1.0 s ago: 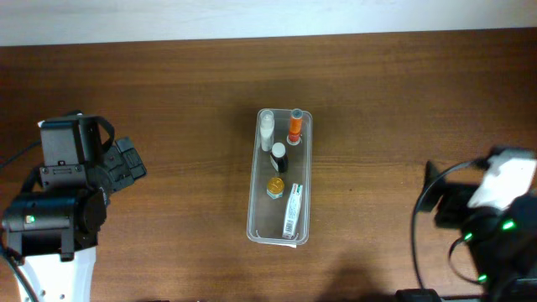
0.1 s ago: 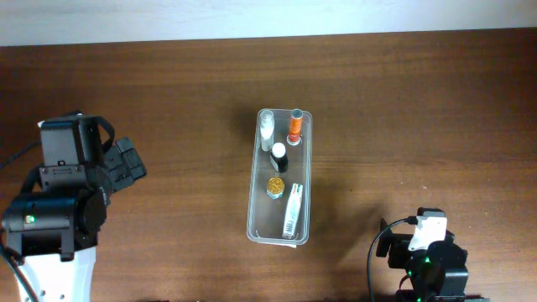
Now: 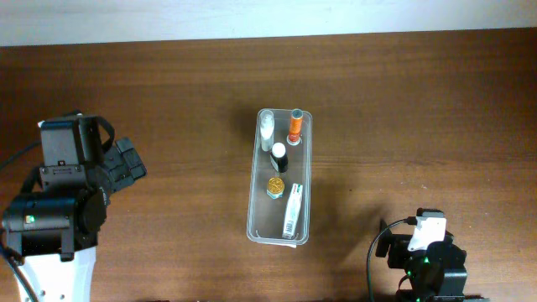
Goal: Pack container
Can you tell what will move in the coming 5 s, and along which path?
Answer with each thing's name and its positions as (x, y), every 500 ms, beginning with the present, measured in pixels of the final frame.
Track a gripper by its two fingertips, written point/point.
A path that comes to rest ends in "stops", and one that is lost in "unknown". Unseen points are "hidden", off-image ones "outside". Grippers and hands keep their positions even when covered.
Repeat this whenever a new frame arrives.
robot's left gripper: (73, 178)/(125, 154) (73, 178)/(125, 154) (73, 178)/(125, 154) (73, 179)/(125, 155) (79, 173)/(131, 152) (117, 205)/(165, 199) (137, 218)/(181, 215) stops

